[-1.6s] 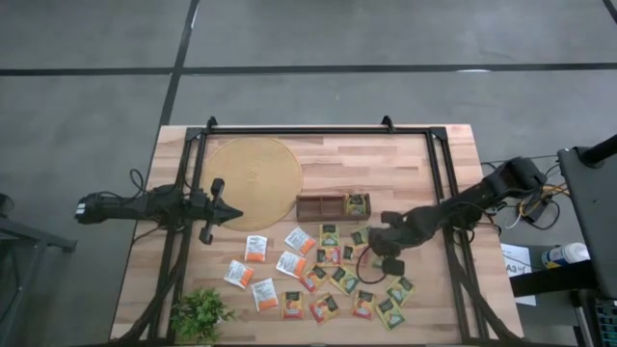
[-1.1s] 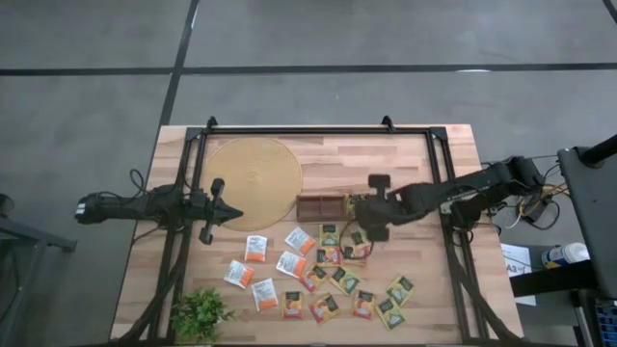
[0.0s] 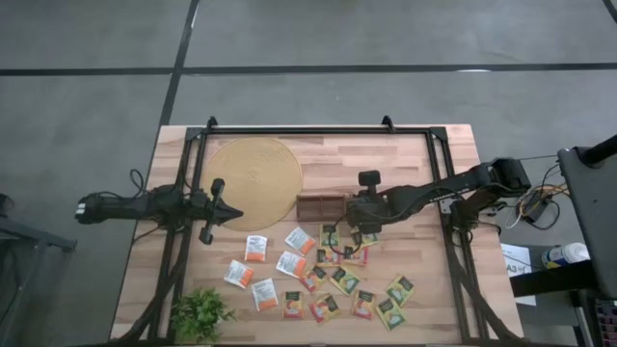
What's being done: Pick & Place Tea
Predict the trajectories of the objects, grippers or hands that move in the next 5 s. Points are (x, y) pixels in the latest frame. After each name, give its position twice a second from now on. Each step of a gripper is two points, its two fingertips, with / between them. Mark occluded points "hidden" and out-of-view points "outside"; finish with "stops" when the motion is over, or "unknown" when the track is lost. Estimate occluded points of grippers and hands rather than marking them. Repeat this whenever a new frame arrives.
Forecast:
robot's right gripper: (358, 196)/(358, 196) (359, 198)/(359, 194) (358, 202)/(358, 194) (355, 211)/(355, 210) (354, 209)/(354, 209) (352, 212)/(352, 212) (354, 203)/(354, 203) (352, 206)/(352, 206) (350, 208)/(350, 208) (350, 204)/(350, 204) (350, 195)/(350, 195)

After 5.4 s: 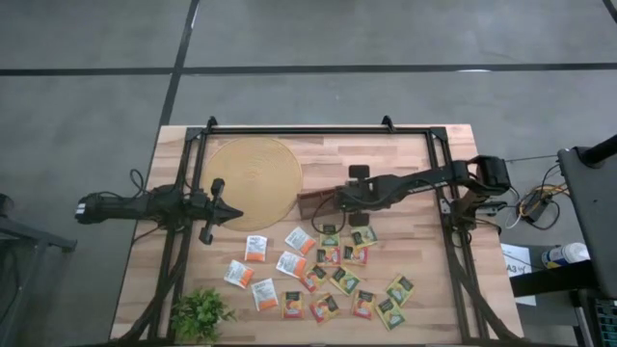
robot's right gripper: (349, 192)/(349, 192) (363, 189)/(363, 189) (375, 224)/(375, 224) (379, 235)/(379, 233) (372, 242)/(365, 234) (382, 256)/(377, 244) (401, 282)/(403, 269) (412, 296)/(416, 285) (408, 291)/(413, 280) (401, 290)/(405, 279) (404, 286)/(408, 276)

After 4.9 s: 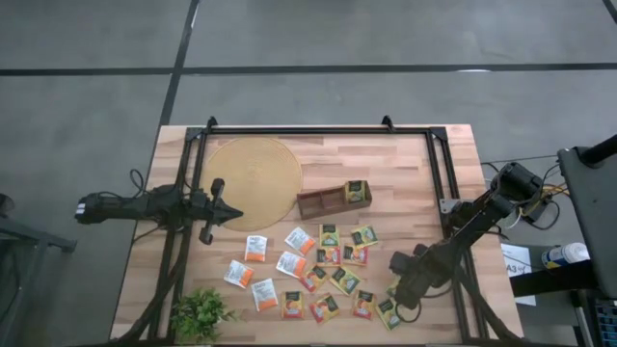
robot's right gripper: (403, 287)/(408, 276) (405, 282)/(407, 278) (405, 281)/(405, 281) (408, 281)/(408, 280) (406, 284)/(409, 274) (405, 291)/(409, 278) (405, 289)/(409, 277) (406, 284)/(406, 283) (401, 251)/(401, 251) (373, 205)/(373, 205) (360, 183)/(360, 183)

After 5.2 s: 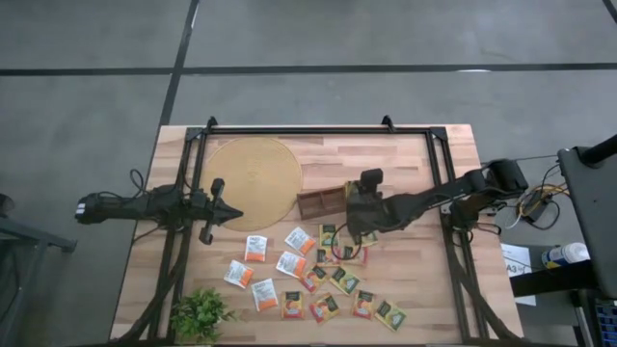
robot's right gripper: (357, 182)/(357, 182) (356, 185)/(356, 185) (356, 185)/(356, 185) (357, 185)/(357, 183) (357, 187)/(357, 182) (353, 185)/(353, 179) (362, 218)/(363, 210) (381, 274)/(377, 266) (385, 306)/(378, 299) (390, 318)/(382, 312) (389, 314)/(379, 306)

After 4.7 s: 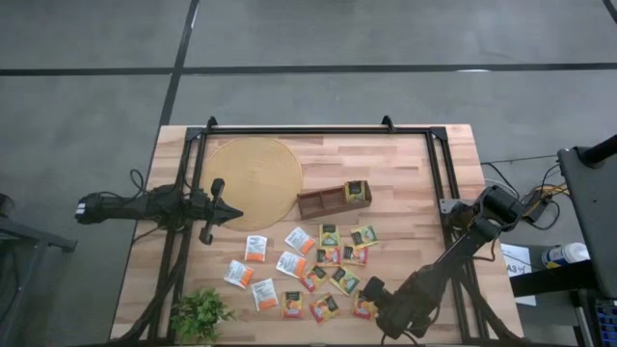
robot's right gripper: (390, 318)/(381, 311) (389, 314)/(380, 306) (389, 314)/(380, 307) (388, 312)/(379, 305) (386, 312)/(378, 305) (382, 308)/(382, 308) (373, 259)/(373, 259) (364, 212)/(364, 212) (357, 194)/(357, 194) stops

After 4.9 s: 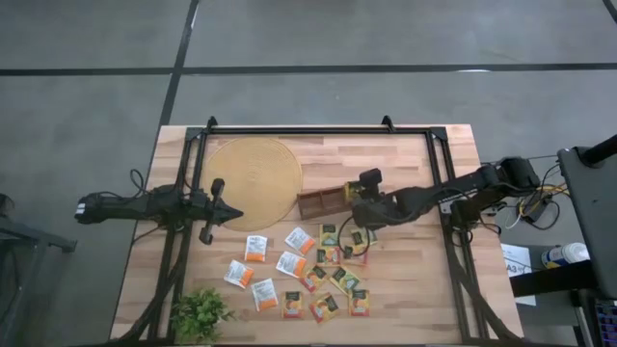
robot's right gripper: (359, 191)/(359, 191) (358, 194)/(358, 194) (359, 194)/(358, 190) (360, 191)/(359, 183) (354, 206)/(354, 198) (363, 251)/(359, 243) (359, 244)/(353, 237) (357, 233)/(349, 232) (361, 241)/(353, 240) stops

